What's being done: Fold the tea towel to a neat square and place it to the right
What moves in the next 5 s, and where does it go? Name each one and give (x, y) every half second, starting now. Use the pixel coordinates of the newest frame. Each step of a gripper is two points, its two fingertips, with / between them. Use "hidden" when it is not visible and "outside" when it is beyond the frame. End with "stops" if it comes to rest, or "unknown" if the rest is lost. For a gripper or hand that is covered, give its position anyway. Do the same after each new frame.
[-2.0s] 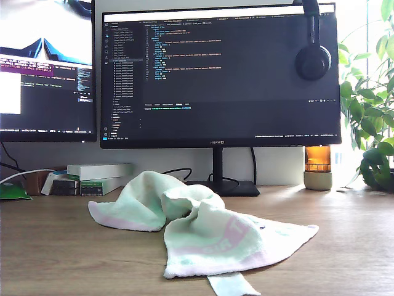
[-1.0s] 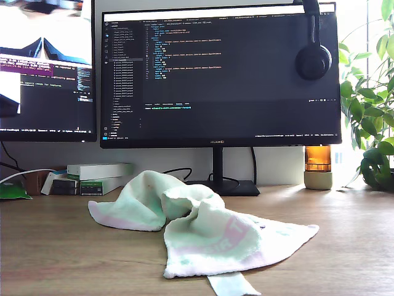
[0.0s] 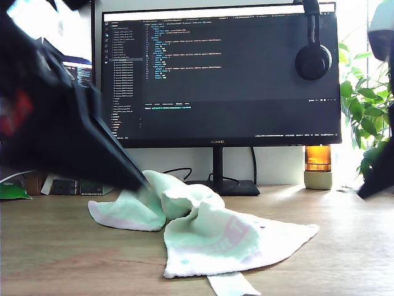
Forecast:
mint and pink tea towel: (196, 224) (196, 224) (196, 224) (196, 224) (197, 224) (195, 225) (198, 211) (199, 195) (198, 188) (197, 184) (194, 179)
left gripper: (142, 190)/(148, 184) (158, 242)/(164, 220) (194, 283)/(195, 258) (194, 283)/(194, 260) (184, 275)/(184, 255) (166, 268)/(168, 257) (175, 207)/(177, 202) (180, 152)/(183, 148) (174, 136)/(177, 131) (172, 126)/(176, 122) (165, 118)/(169, 114)
right gripper: (363, 198)/(358, 194) (360, 195)/(354, 189) (359, 194)/(353, 187) (357, 191)/(351, 185) (354, 189)/(348, 183) (336, 185)/(329, 172) (323, 194)/(313, 176) (317, 230)/(306, 210) (310, 249)/(302, 230) (306, 249)/(301, 234) (297, 234)/(294, 223)

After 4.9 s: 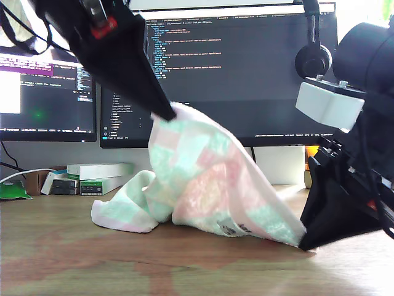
mint and pink tea towel: (196, 181) (186, 172) (175, 149) (167, 123) (161, 109) (161, 90) (166, 71) (163, 100) (151, 127) (146, 135) (147, 134)
left gripper: (171, 119)/(174, 115) (145, 115)/(148, 110) (119, 94)/(123, 90) (109, 56)/(113, 53) (107, 23)/(111, 19) outside outside outside (85, 20)/(90, 16) (76, 29)/(81, 25) (63, 34)/(68, 29)
right gripper: (303, 249)/(300, 237) (272, 174)/(270, 167) (249, 96)/(246, 91) (235, 46)/(231, 42) (221, 19)/(215, 16) outside outside outside (228, 37)/(224, 35) (238, 51)/(234, 49) (248, 44)/(244, 41)

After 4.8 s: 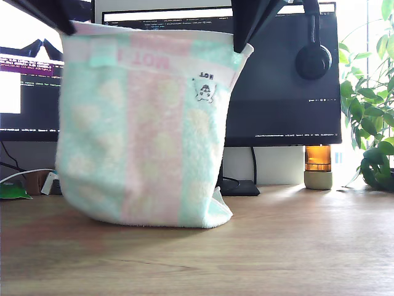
mint and pink tea towel: (144, 137) (152, 130) (160, 125) (172, 129) (183, 132) (188, 129) (191, 142) (192, 201) (188, 225) (179, 231) (175, 238)
left gripper: (70, 35)/(75, 30) (52, 33)/(57, 28) (37, 31)/(42, 26) outside outside outside outside (1, 67)/(5, 59) (55, 151)/(63, 146) (68, 162)/(73, 157) (78, 183)/(82, 178)
right gripper: (239, 52)/(235, 50) (261, 30)/(256, 28) (279, 13)/(273, 10) outside outside outside outside (382, 115)/(371, 111) (311, 140)/(305, 136) (268, 146)/(263, 142) (261, 167)/(256, 164)

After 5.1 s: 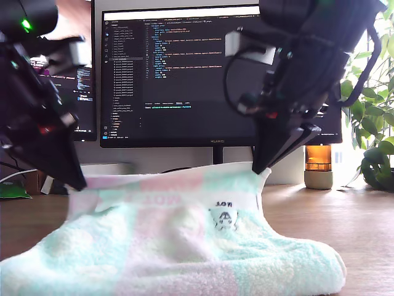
mint and pink tea towel: (174, 240) (170, 243) (170, 246) (172, 242) (172, 242) (170, 247) (170, 249) stops
left gripper: (81, 189)/(85, 184) (89, 184)/(93, 180) (91, 196)/(95, 192) (97, 191)/(101, 186) (95, 191)/(99, 187) (93, 199)/(97, 194) (89, 205)/(92, 199) (85, 197)/(88, 190) (84, 186)/(87, 180) (87, 165)/(91, 161) (74, 144)/(77, 140)
right gripper: (259, 173)/(254, 170) (257, 182)/(253, 179) (256, 187)/(251, 184) (257, 179)/(252, 176) (255, 184)/(251, 181) (253, 197)/(249, 194) (248, 198)/(245, 195) (246, 191)/(242, 188) (246, 182)/(242, 179) (250, 167)/(246, 164) (259, 134)/(254, 131)

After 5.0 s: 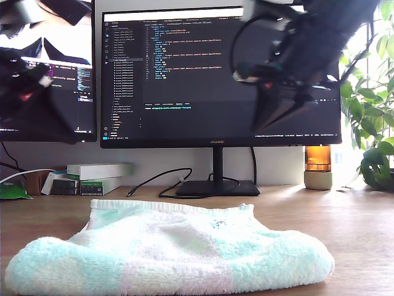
left gripper: (73, 144)/(77, 140) (77, 144)/(81, 139) (74, 177)/(79, 171) (44, 248)/(53, 240) (45, 286)/(56, 279) (60, 271)/(69, 264) (82, 247)/(89, 241) (67, 273)/(75, 266) (58, 277)/(66, 271) (68, 270)/(76, 264) (106, 255)/(113, 249)
right gripper: (257, 131)/(252, 129) (276, 154)/(272, 150) (281, 202)/(275, 195) (284, 248)/(278, 240) (301, 267)/(293, 261) (301, 268)/(294, 262) (301, 268)/(294, 262) (301, 268)/(294, 262) (300, 268)/(293, 261) (300, 265)/(292, 256) (304, 260)/(292, 243)

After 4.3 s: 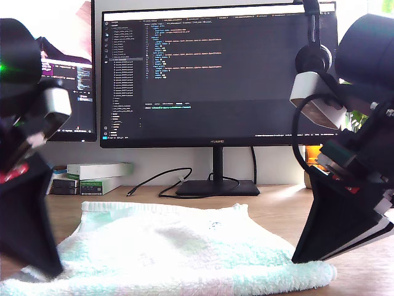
left gripper: (54, 276)/(62, 270) (91, 261)/(98, 255) (128, 246)/(134, 239) (150, 242)/(156, 235) (150, 253)/(156, 246) (150, 261)/(156, 255) (151, 261)/(156, 255) (153, 238)/(159, 231) (144, 214)/(150, 203) (114, 243)/(120, 221) (83, 273)/(90, 239)
right gripper: (299, 267)/(292, 261) (302, 262)/(292, 248) (305, 257)/(292, 235) (303, 261)/(288, 232) (293, 278)/(277, 245) (284, 290)/(268, 257) (282, 285)/(275, 260) (288, 280)/(284, 258) (285, 269)/(280, 246) (272, 255)/(269, 233) (259, 241)/(258, 219)

